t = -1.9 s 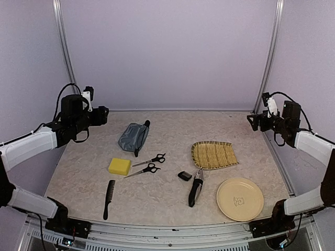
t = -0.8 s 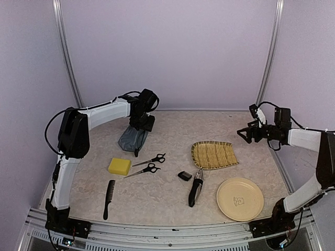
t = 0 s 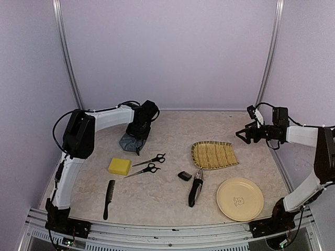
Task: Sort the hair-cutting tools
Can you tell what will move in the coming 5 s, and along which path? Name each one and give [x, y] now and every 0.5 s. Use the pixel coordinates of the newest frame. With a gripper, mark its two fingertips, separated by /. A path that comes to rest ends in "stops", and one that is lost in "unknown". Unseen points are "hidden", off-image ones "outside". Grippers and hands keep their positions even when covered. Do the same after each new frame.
grey zippered pouch: [135, 139] [145, 115] [145, 148] [146, 157] [148, 159] [149, 162] [150, 168] [159, 178] [163, 183] [166, 187] [165, 190]
black and silver hair clipper: [196, 188] [196, 188] [196, 188] [196, 188] [197, 189] [199, 192] [197, 192] [181, 167] [174, 173] [170, 183] [167, 189]
robot's left gripper: [137, 136]/[138, 137] [142, 113]/[142, 114] [141, 150]/[141, 150] [142, 153]/[142, 153] [143, 155]/[144, 155] [146, 159]/[146, 159] [147, 164]/[147, 164] [157, 173]/[157, 173] [165, 176]/[165, 176] [171, 177]/[171, 177] [170, 181]/[170, 181]
robot's right gripper: [237, 134]/[246, 127] [227, 145]/[227, 132] [211, 183]/[205, 170] [209, 188]/[197, 173] [206, 186]/[196, 176] [210, 192]/[201, 182] [208, 192]/[202, 184] [199, 164]/[194, 154] [196, 166]/[190, 157] [190, 174]/[184, 165] [181, 186]/[175, 177]

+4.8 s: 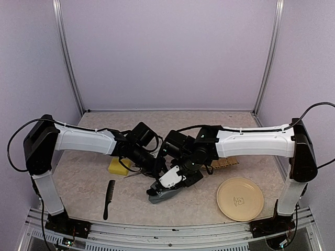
grey zippered pouch: [166, 190] [161, 189] [157, 188] [158, 187] [158, 187] [159, 186] [160, 186] [161, 186] [160, 179] [165, 171] [170, 170]
black and silver hair clipper: [167, 187] [165, 192] [164, 194] [163, 192] [163, 192] hidden hidden hidden hidden hidden hidden
black-handled thinning scissors: hidden hidden hidden [151, 160] [151, 160] [151, 160] [151, 160] [151, 160] [151, 160] [149, 151] [148, 147]
black-handled pointed scissors: [144, 170] [144, 170] [144, 170] [144, 170] [144, 170] [144, 170] [144, 170] [144, 170] [144, 170] [148, 162] [151, 158]
robot's left gripper: [170, 179]/[170, 179] [167, 184]/[167, 184] [158, 182]/[162, 182] [160, 162]/[168, 172] [162, 178]/[170, 191] [165, 183]/[171, 197] [172, 186]/[176, 200] [175, 191]/[177, 202] [171, 185]/[173, 192] [165, 186]/[168, 196] [168, 182]/[171, 190]
robot's right gripper: [182, 183]/[177, 174] [178, 195]/[171, 181] [176, 178]/[171, 160] [195, 183]/[194, 169] [190, 185]/[189, 176] [187, 184]/[187, 177] [186, 186]/[185, 182] [186, 185]/[186, 184] [185, 184]/[185, 184] [186, 187]/[186, 186] [186, 187]/[186, 187]

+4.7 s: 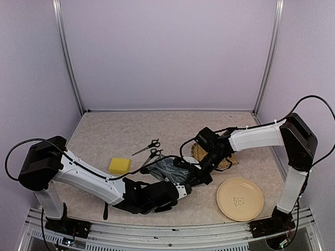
grey zippered pouch: [167, 169] [172, 170] [176, 171] [178, 171] [179, 171] [176, 172] [170, 176] [161, 184] stops
black and silver hair clipper: hidden hidden [173, 176] [174, 175] [174, 175] [173, 177] [170, 183] [166, 193] [165, 193] [164, 193] hidden
robot's left gripper: [168, 186]/[171, 197] [168, 180]/[171, 187] [171, 173]/[175, 181] [152, 153]/[162, 161] [156, 157]/[164, 164] [162, 161]/[164, 163] [152, 178]/[152, 178] [147, 208]/[147, 208] [162, 191]/[172, 202] [164, 179]/[174, 196] [170, 182]/[178, 199]
robot's right gripper: [186, 187]/[186, 187] [185, 187]/[185, 187] [185, 187]/[185, 187] [187, 188]/[187, 187] [188, 188]/[188, 187] [189, 188]/[188, 188] [192, 179]/[192, 179] [188, 177]/[188, 177] [187, 179]/[187, 179] stops

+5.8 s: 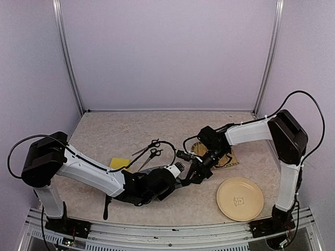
grey zippered pouch: [160, 180] [159, 181] [157, 181] [156, 181] [157, 173] [160, 172] [161, 175] [162, 178] stops
robot's left gripper: [163, 174]/[171, 182] [158, 170]/[170, 182] [136, 172]/[153, 179] [124, 188]/[137, 191] [132, 177]/[132, 177] [133, 181]/[133, 181] [136, 184]/[136, 184] [132, 163]/[141, 163] [135, 137]/[142, 138] [152, 141]/[158, 143] [149, 145]/[154, 147]
robot's right gripper: [186, 183]/[186, 183] [185, 181]/[185, 181] [186, 179]/[186, 179] [186, 178]/[185, 178] [188, 166]/[188, 166] [193, 164]/[192, 165] [195, 173]/[195, 173] [191, 165]/[191, 166] [197, 151]/[197, 148] [197, 156]/[197, 152] [195, 155]/[195, 151]

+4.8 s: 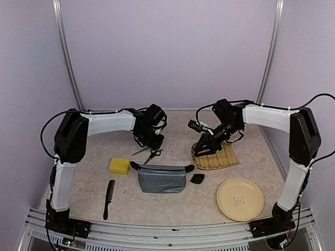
black-handled pointed scissors: [151, 158] [151, 158] [151, 158] [152, 158] [153, 158] [152, 157] [151, 157] [151, 157] [151, 157] [154, 156] [157, 154]
robot's left gripper: [154, 146]/[159, 148] [149, 147]/[154, 149] [149, 150]/[153, 151] [152, 150]/[155, 151] [152, 152]/[153, 153] [149, 150]/[149, 150] [154, 127]/[155, 127] [139, 148]/[147, 149] [146, 149]/[151, 150] [150, 150]/[153, 151] [154, 150]/[155, 150]
robot's right gripper: [196, 155]/[195, 151] [195, 155]/[195, 151] [194, 157]/[194, 153] [194, 158]/[194, 155] [194, 159]/[193, 156] [193, 151]/[192, 148] [185, 136]/[187, 133] [181, 141]/[183, 138] [182, 145]/[184, 142] stops

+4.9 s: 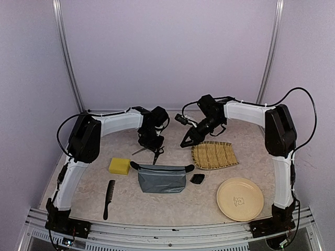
black-handled thinning scissors: [148, 147] [148, 147] [147, 146] [147, 146] [147, 146] [144, 150] [143, 152] stops
black-handled pointed scissors: [157, 156] [161, 148] [165, 143] [164, 143] [164, 143] [168, 153] [169, 157] stops
robot's left gripper: [154, 151]/[154, 151] [156, 144]/[156, 144] [160, 128]/[161, 129] [148, 134]/[153, 135] [142, 128]/[150, 129] [142, 127]/[150, 128] [153, 139]/[159, 142] [159, 144]/[163, 148] [157, 150]/[160, 154] [160, 153]/[161, 155] [158, 153]/[158, 153]
robot's right gripper: [182, 146]/[184, 143] [182, 145]/[184, 142] [178, 139]/[181, 137] [172, 144]/[177, 140] [164, 151]/[169, 146] [177, 159]/[178, 157] [180, 161]/[180, 159] [180, 161]/[179, 159] [180, 161]/[179, 159] [180, 159]/[180, 156] [181, 161]/[180, 155]

